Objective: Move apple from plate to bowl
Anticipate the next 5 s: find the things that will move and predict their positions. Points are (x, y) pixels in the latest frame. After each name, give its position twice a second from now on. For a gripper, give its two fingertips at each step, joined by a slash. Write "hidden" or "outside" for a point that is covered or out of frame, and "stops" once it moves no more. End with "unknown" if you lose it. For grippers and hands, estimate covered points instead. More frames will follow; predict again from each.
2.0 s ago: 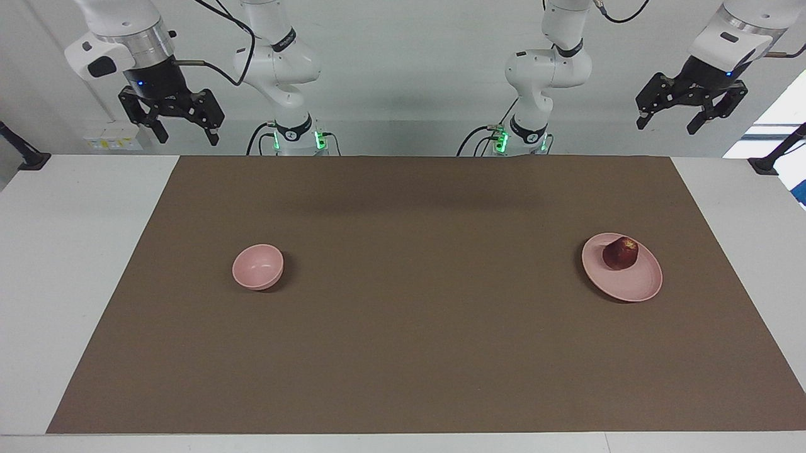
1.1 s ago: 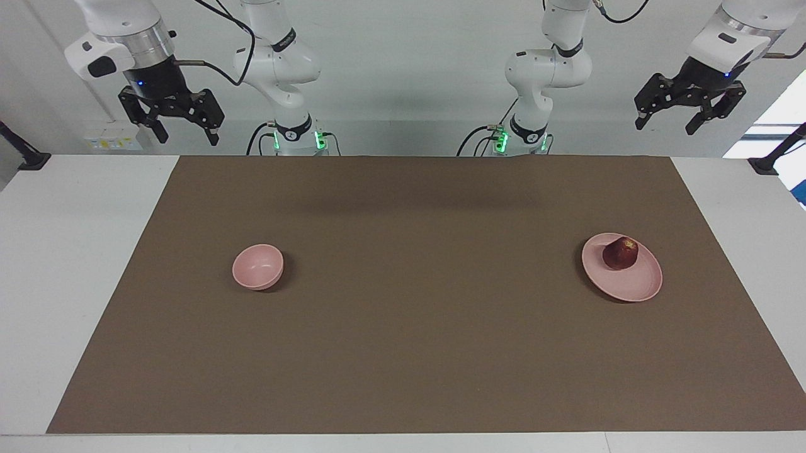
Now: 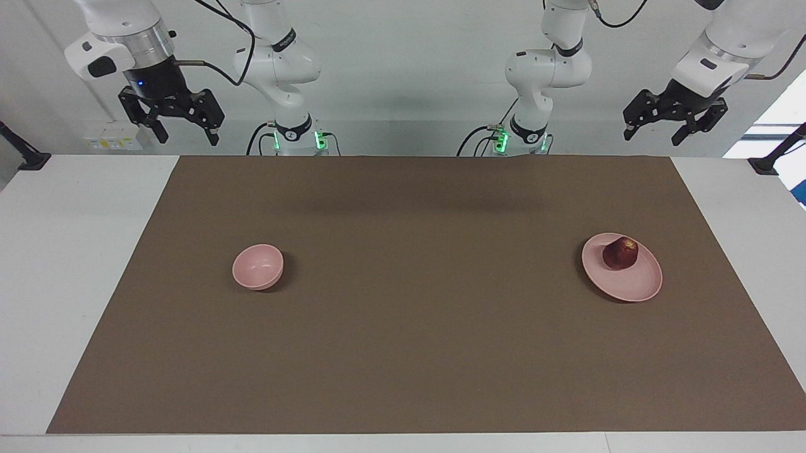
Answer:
dark red apple: (620, 253) (620, 253) (620, 253) (620, 253) (620, 253) (620, 253) (620, 253) (623, 244) (570, 233) (494, 220) (445, 208)
robot's left gripper: (629, 137)/(674, 141) (616, 179)/(658, 183) (616, 210)/(654, 212) (615, 237)/(651, 236) (615, 251)/(648, 249) (610, 255)/(641, 252) (611, 254)/(634, 253) (615, 244)/(639, 244) (557, 232)/(582, 233) (483, 215)/(504, 221) (439, 201)/(458, 210)
robot's right gripper: (166, 139)/(213, 142) (166, 139)/(213, 142) (166, 139)/(213, 142) (166, 139)/(213, 142) (166, 139)/(213, 142) (166, 139)/(213, 142) (166, 139)/(213, 142) (166, 139)/(213, 142) (204, 141)/(245, 144) (281, 164)/(312, 173) (329, 191)/(350, 209)

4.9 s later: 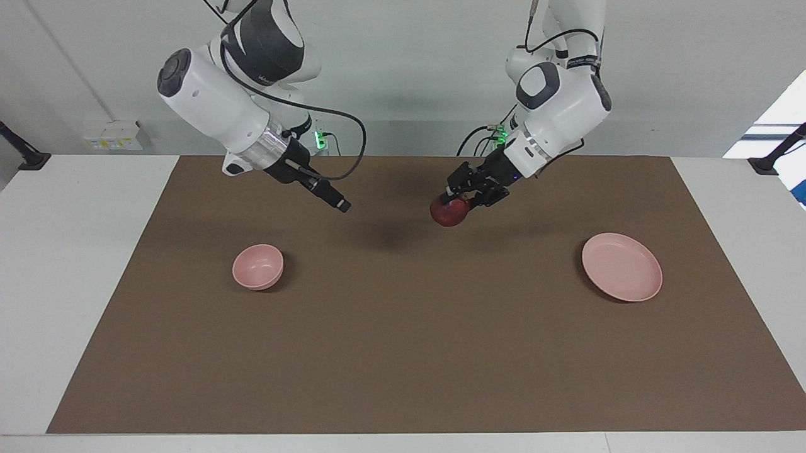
dark red apple: (448, 209) (420, 201) (409, 194) (408, 191) (408, 190) (408, 189) (408, 189) (405, 189) (382, 194) (327, 219) (283, 256)
robot's left gripper: (443, 203)/(462, 211) (416, 192)/(433, 204) (402, 185)/(419, 198) (398, 181)/(415, 196) (398, 181)/(414, 195) (399, 182)/(415, 196) (398, 180)/(416, 195) (409, 181)/(432, 200) (455, 202)/(481, 215) (516, 219)/(551, 223) (573, 199)/(615, 202)
robot's right gripper: (324, 190)/(346, 207) (366, 195)/(380, 219) (388, 193)/(400, 219) (397, 189)/(410, 215) (399, 186)/(412, 211) (403, 187)/(414, 208) (403, 186)/(414, 207) (403, 187)/(414, 207) (377, 194)/(391, 210) (321, 217)/(345, 226) (268, 262)/(298, 265)

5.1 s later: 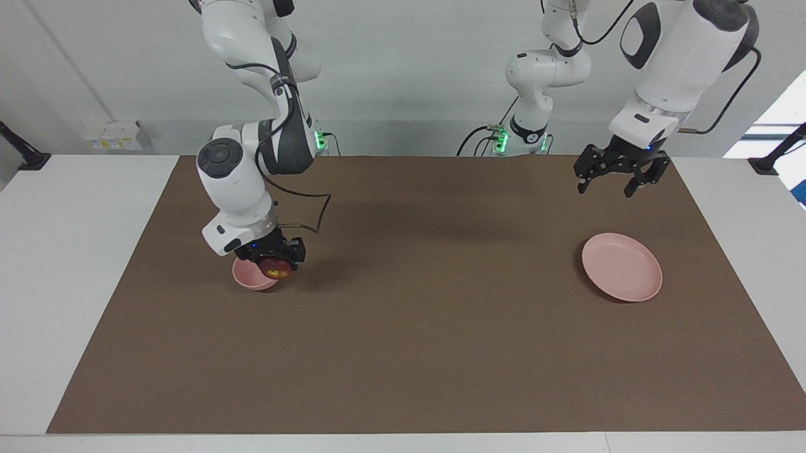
dark red apple: (276, 263) (257, 266) (259, 266) (259, 267) stops
robot's left gripper: (584, 190)/(627, 193) (609, 154)/(655, 159) (618, 141)/(664, 146) (612, 136)/(659, 142) (605, 136)/(652, 142) (605, 138)/(652, 142) (606, 137)/(652, 142) (612, 138)/(659, 142) stops
robot's right gripper: (263, 266)/(293, 267) (244, 269)/(275, 266) (245, 270)/(275, 267) (245, 271)/(275, 268) (245, 272)/(274, 269) (245, 273)/(274, 270) (244, 274)/(273, 271) (245, 277)/(274, 274) (245, 277)/(274, 274) (241, 277)/(277, 273) (234, 270)/(272, 267)

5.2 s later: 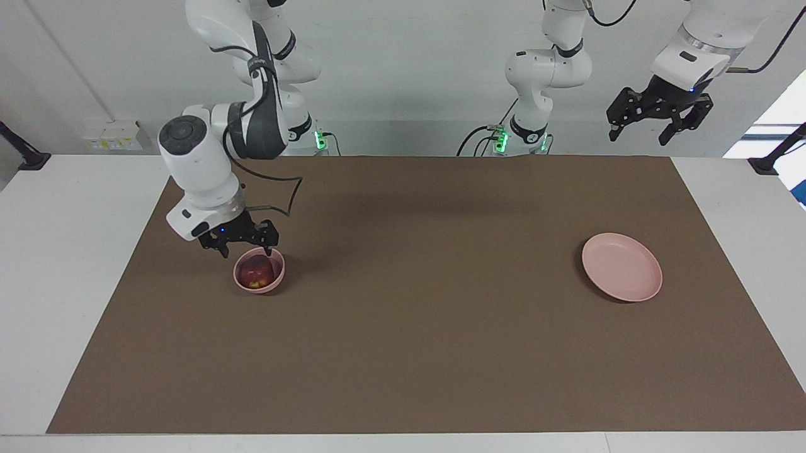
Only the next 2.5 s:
robot's right gripper: (228, 256)/(268, 254) (202, 195)/(246, 195) (179, 142)/(227, 142) (173, 134)/(222, 133) stops

